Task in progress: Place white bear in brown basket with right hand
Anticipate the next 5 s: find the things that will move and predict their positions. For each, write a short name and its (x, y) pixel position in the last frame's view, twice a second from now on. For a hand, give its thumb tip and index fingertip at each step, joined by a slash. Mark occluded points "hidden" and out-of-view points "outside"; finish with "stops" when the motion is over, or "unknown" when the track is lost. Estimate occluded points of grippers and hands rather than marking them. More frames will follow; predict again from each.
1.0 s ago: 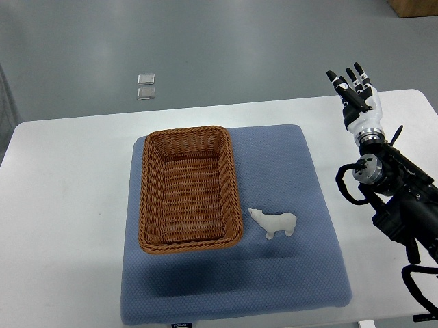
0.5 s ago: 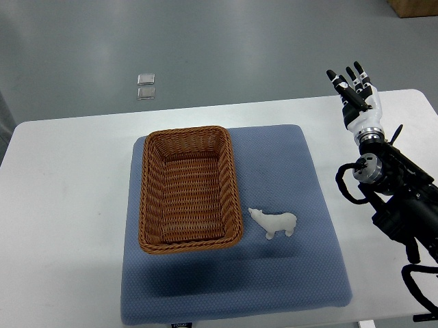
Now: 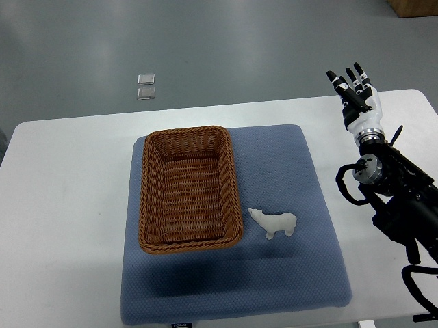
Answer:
white and black robot hand: (337, 86)/(356, 64) (337, 87)/(356, 65) (345, 83)/(364, 57) (326, 87)/(342, 47) (317, 132)/(300, 81) (313, 176)/(274, 126) (306, 203)/(263, 159) (298, 230)/(252, 192) (294, 235)/(251, 199) (290, 236)/(252, 203) (284, 237)/(256, 212)

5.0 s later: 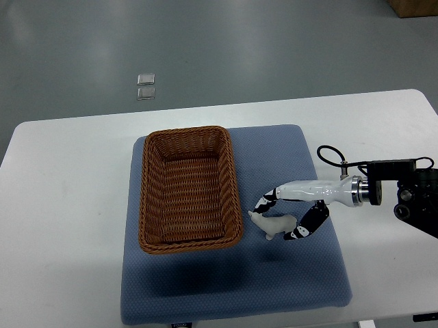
white toy bear: (274, 224) (271, 226) (277, 209) (271, 166) (200, 180) (165, 203) (175, 199) stops
white and black robot hand: (285, 238)/(255, 211) (282, 232)/(261, 217) (288, 214)/(268, 201) (282, 172)/(263, 157) (212, 185)/(191, 172) (178, 208)/(156, 193) (185, 203)/(167, 190) (190, 199)/(167, 178) (194, 195)/(163, 164) (204, 129)/(192, 80) (257, 85)/(273, 46)

